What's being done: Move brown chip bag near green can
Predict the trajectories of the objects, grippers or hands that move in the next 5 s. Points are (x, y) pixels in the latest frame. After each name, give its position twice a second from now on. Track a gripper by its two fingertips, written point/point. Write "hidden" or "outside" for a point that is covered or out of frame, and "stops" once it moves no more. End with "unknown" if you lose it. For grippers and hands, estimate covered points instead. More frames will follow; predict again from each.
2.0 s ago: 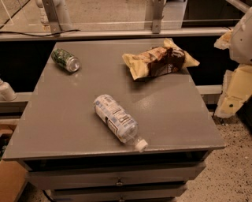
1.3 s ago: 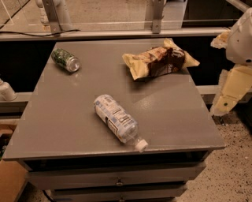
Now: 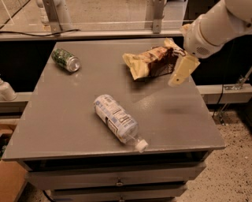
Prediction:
brown chip bag: (159, 61) (159, 61) (159, 61) (159, 60) (159, 58) (154, 56) (146, 54) (135, 48) (129, 45) (122, 41) (117, 35)
robot gripper: (171, 84)/(180, 30) (161, 79)/(169, 30) (155, 76)/(161, 36) (152, 70)/(155, 44) (152, 62)/(153, 50) (146, 57)/(148, 48) (139, 52)/(141, 44) (130, 46)/(131, 38) (124, 43)/(125, 36) (119, 39)/(119, 31) (117, 34)/(116, 27)

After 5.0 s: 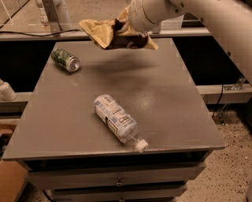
brown chip bag: (117, 35) (112, 36) (109, 38) (106, 41) (104, 43) (98, 47) (93, 52) (93, 55) (93, 57) stops
green can: (65, 60) (65, 60) (65, 60) (65, 60) (65, 60) (65, 60) (65, 60) (59, 62) (56, 63) (57, 62) (58, 62)
robot gripper: (117, 34)/(116, 27) (115, 32)/(113, 26) (113, 33)/(110, 28) (110, 36)/(108, 30) (108, 38)/(105, 33) (102, 42)/(100, 37) (98, 47)/(95, 41) (97, 50)/(94, 44) (97, 51)/(94, 46) (98, 54)/(94, 47) (105, 65)/(85, 44)

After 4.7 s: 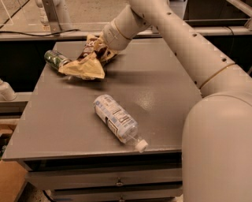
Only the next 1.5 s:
robot gripper: (98, 55)/(93, 47) (108, 69)/(81, 42) (117, 72)/(83, 34) (126, 69)/(90, 24)

